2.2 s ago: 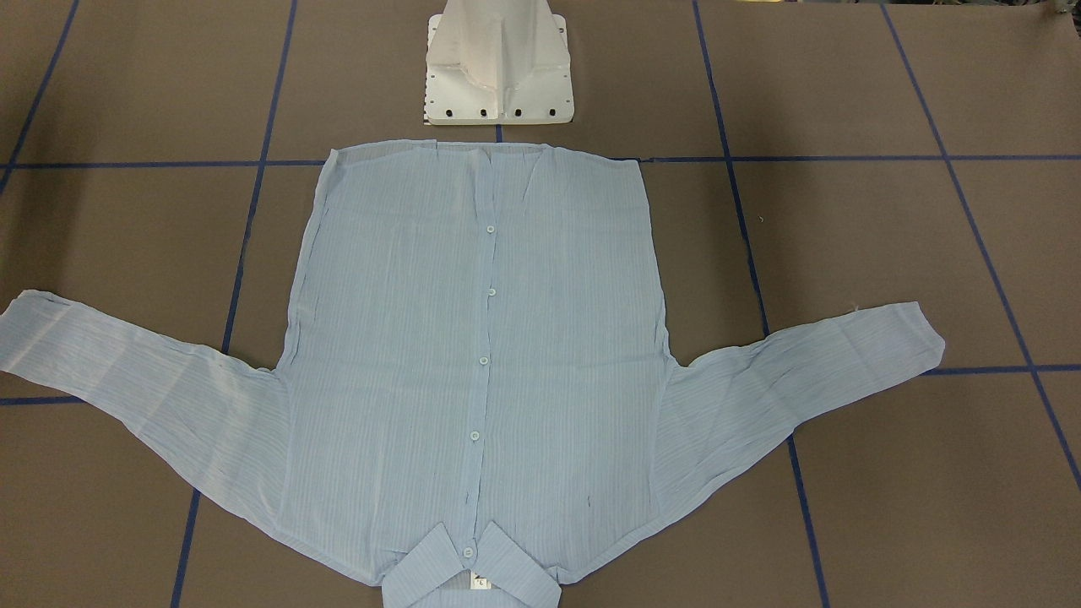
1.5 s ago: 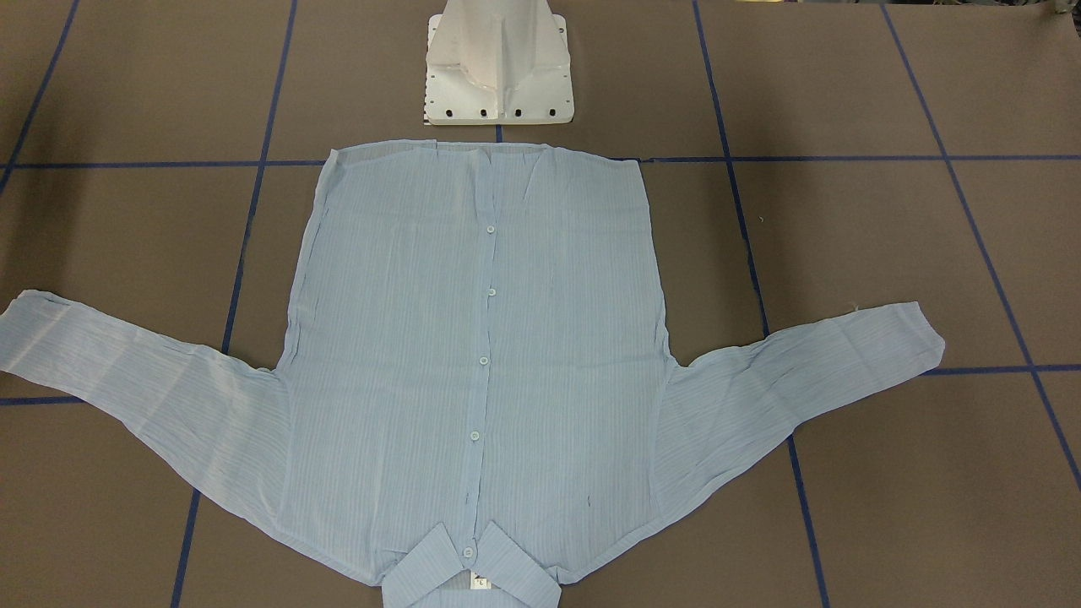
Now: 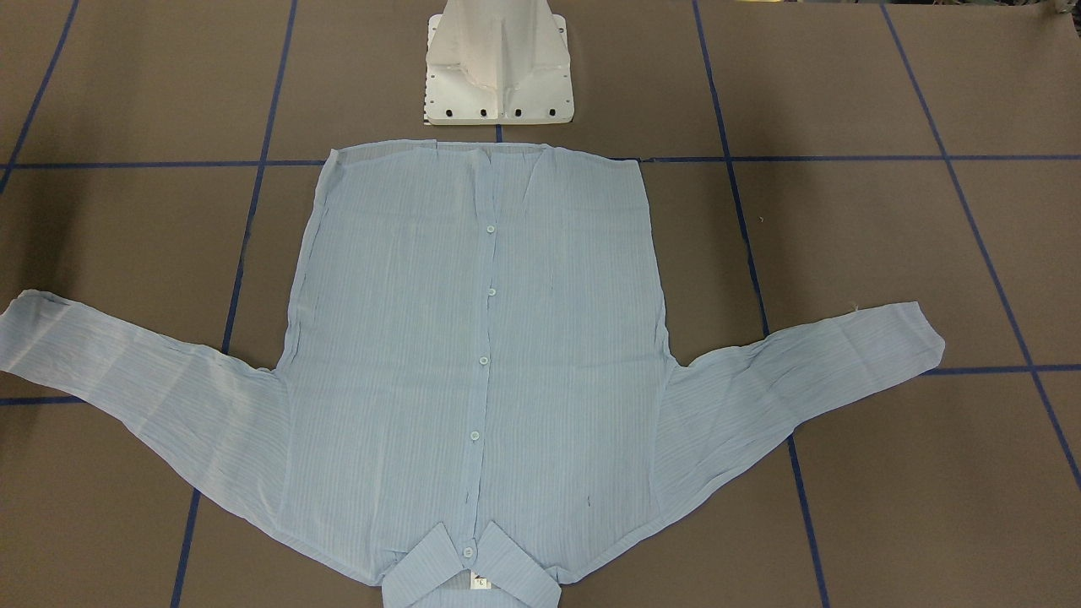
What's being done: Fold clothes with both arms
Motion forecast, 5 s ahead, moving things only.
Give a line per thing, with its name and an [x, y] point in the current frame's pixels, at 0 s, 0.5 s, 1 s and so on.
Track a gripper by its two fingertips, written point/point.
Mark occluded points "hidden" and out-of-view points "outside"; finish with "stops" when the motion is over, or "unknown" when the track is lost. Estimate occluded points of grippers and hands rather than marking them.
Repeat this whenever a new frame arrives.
light blue button-up shirt: [468, 375] [468, 375] [468, 375] [468, 375] [468, 375] [474, 375] [483, 376] [491, 376] [500, 376] [508, 376] [515, 375]
robot's right gripper: outside outside [4, 355]/outside [5, 354]/outside [1, 353]/outside outside [12, 339]/[12, 339] [204, 329]/[203, 329] [450, 359]/[450, 359] [562, 360]/[562, 360] [577, 366]/[565, 361]

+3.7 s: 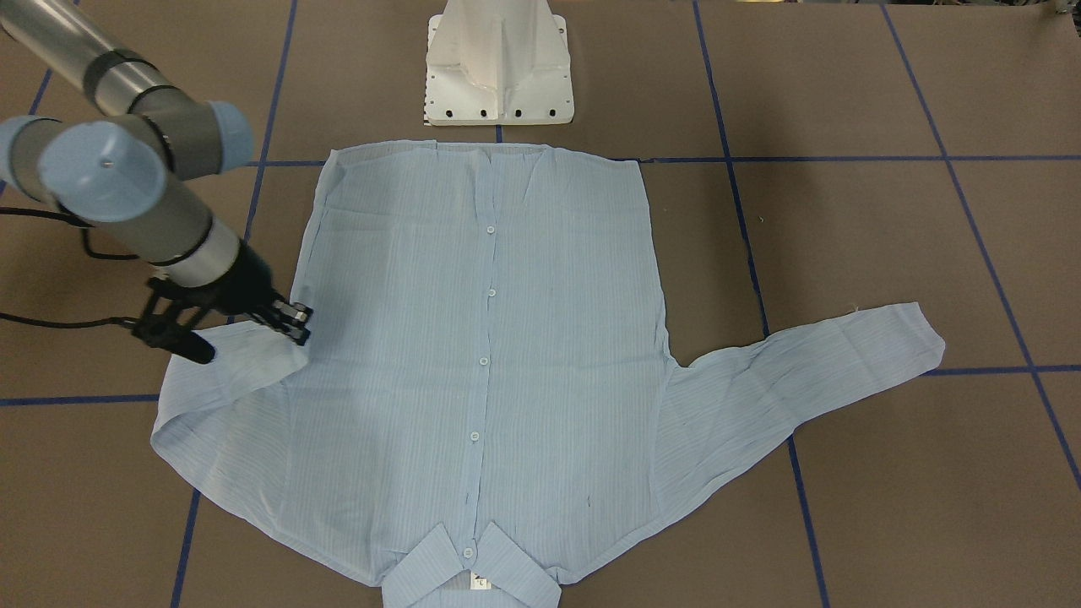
robot's left gripper: outside outside outside outside/[1079, 244] [1041, 318]/[982, 310] [970, 348]/[921, 343] [943, 348]/[907, 344] [945, 348]/[909, 344] [950, 351]/[916, 349] [948, 352]/[922, 350] [933, 351]/[933, 351]
robot's right gripper: [301, 339]/[301, 339] [516, 361]/[516, 360] [565, 363]/[565, 363] [597, 364]/[565, 350] [602, 351]/[545, 324] [546, 342]/[493, 317] [537, 342]/[484, 317] stops

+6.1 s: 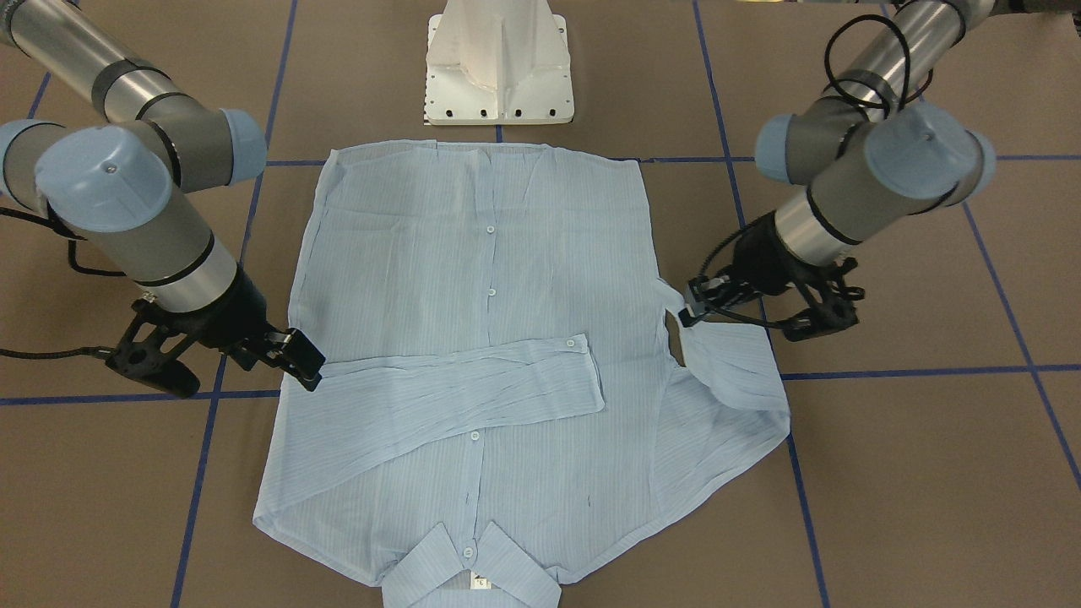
robot's left gripper: [689, 322]/[688, 323] [507, 315]/[506, 315] [422, 308]/[421, 308] [409, 296]/[378, 297] [514, 258]/[477, 253] [609, 286]/[572, 278] [629, 295]/[592, 288] [629, 296]/[592, 289] [630, 297]/[593, 291] [632, 298]/[595, 292] [645, 268]/[611, 266]
robot's right gripper: [317, 384]/[259, 365] [216, 403]/[152, 389] [200, 405]/[136, 390] [207, 394]/[144, 380] [308, 316]/[255, 300] [372, 204]/[327, 188] [367, 173]/[324, 155] [353, 169]/[323, 155] [335, 159]/[330, 156] stops

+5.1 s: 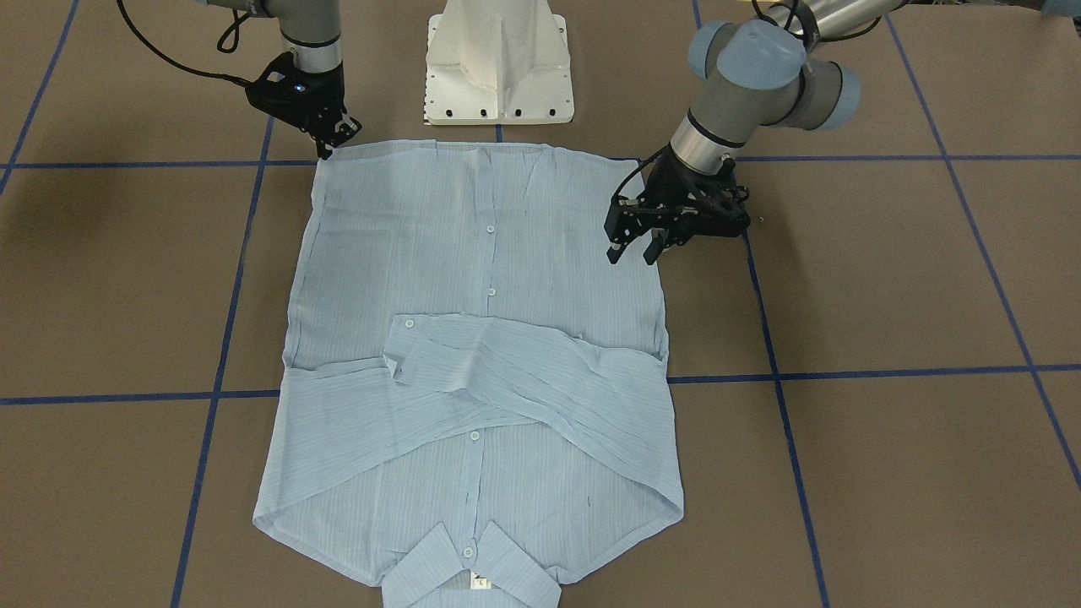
light blue button-up shirt: [475, 372] [475, 372] [475, 372] [475, 372] [475, 370] [475, 368] [475, 365] [477, 350] [481, 330] [484, 332] [484, 353]
robot's left gripper: [644, 260]/[610, 258] [619, 178]/[587, 182] [635, 160]/[606, 168] [642, 161]/[615, 168] [639, 162]/[617, 169] [630, 167]/[627, 168] [633, 152]/[633, 152] [623, 98]/[622, 98] [614, 76]/[614, 76] [638, 115]/[638, 115] [662, 181]/[661, 181]
robot's right gripper: [326, 158]/[325, 157] [326, 154]/[325, 154] [326, 153]/[325, 153] [326, 152]/[326, 152] [327, 152]/[326, 152] [327, 151]/[326, 151] [326, 144]/[325, 144] [319, 114]/[318, 113] [318, 105]/[317, 105] [303, 139]/[302, 138] [284, 189]/[283, 189]

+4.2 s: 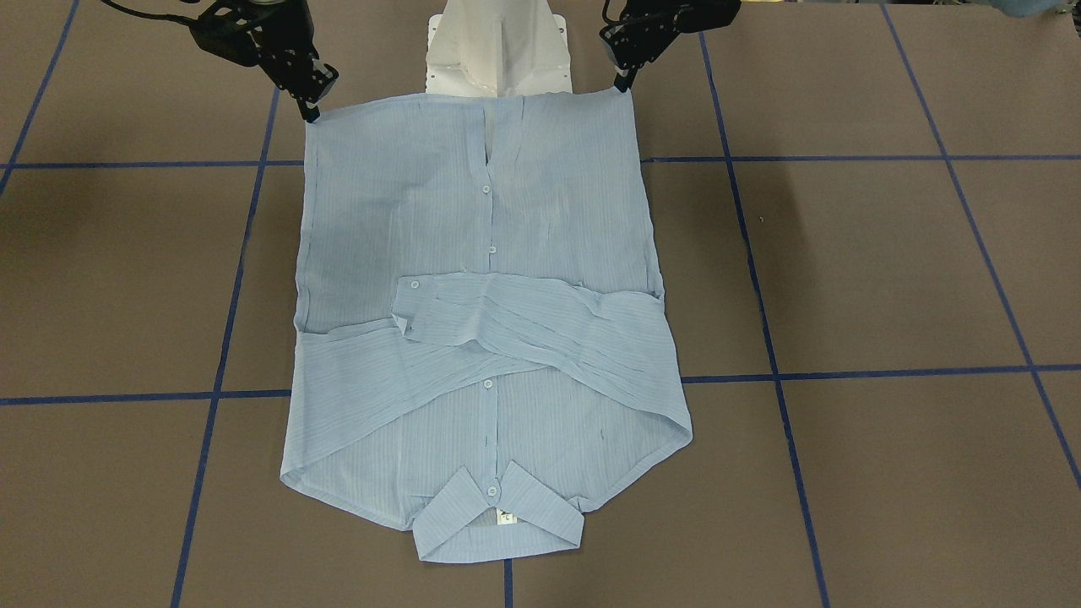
light blue button-up shirt: [483, 321] [484, 342] [485, 363] [486, 382] [486, 397] stops
robot's left gripper: [620, 91]/[620, 91] [650, 144]/[650, 144] [665, 226]/[665, 226] [694, 356]/[693, 356] [698, 416]/[698, 416] [695, 439]/[695, 439] [698, 442]/[698, 442] [697, 443]/[697, 444] [703, 442]/[689, 448] [708, 445]/[695, 451] [712, 447]/[699, 452]
robot's right gripper: [313, 120]/[313, 120] [290, 154]/[289, 154] [282, 233]/[281, 232] [276, 327]/[276, 327] [273, 418]/[272, 417] [272, 449]/[271, 449] [272, 456]/[271, 455] [276, 455]/[274, 453] [291, 457]/[263, 434] [311, 361]/[266, 330] [313, 325]/[279, 294]

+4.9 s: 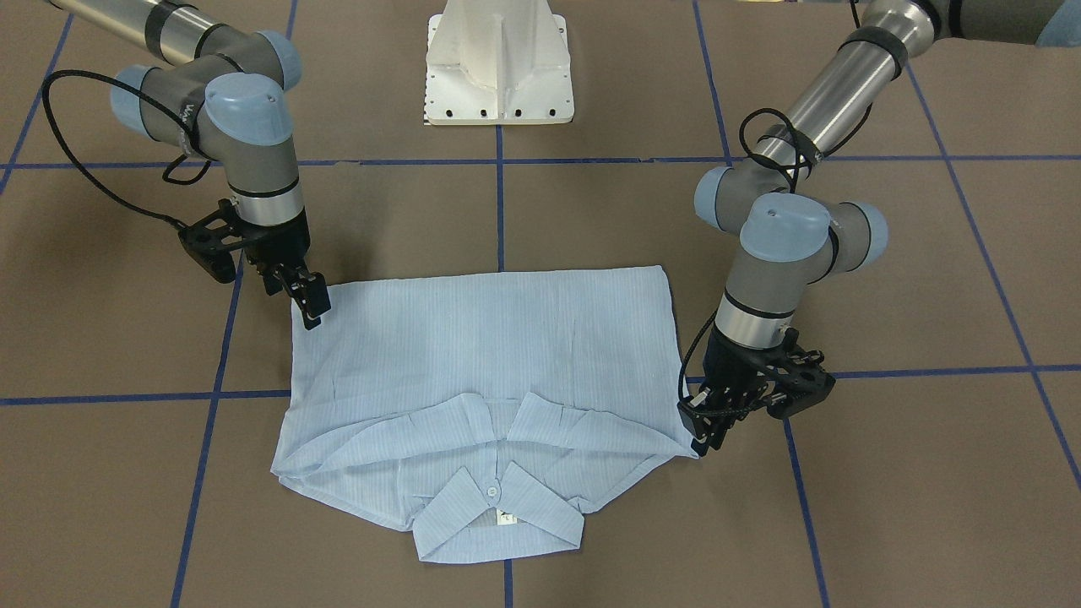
light blue button-up shirt: [486, 399] [486, 399] [485, 399] [485, 399] [442, 338] [408, 281] [390, 232] [390, 231] [393, 232] stops
robot's left gripper: [711, 447]/[698, 452] [712, 447]/[699, 453] [713, 448]/[700, 453] [713, 447]/[700, 453] [697, 437]/[684, 442] [658, 376]/[645, 379] [630, 308]/[617, 311] [614, 252]/[597, 257] [607, 237]/[588, 245] [577, 234]/[558, 243] [571, 244]/[571, 244]
robot's right gripper: [313, 326]/[277, 295] [306, 320]/[280, 292] [308, 308]/[294, 294] [307, 289]/[307, 288] [294, 211]/[294, 210] [318, 89]/[318, 89] [334, 37]/[319, 29] [350, 121]/[311, 95] [321, 231]/[279, 208] [291, 260]/[249, 235] [285, 266]/[243, 240]

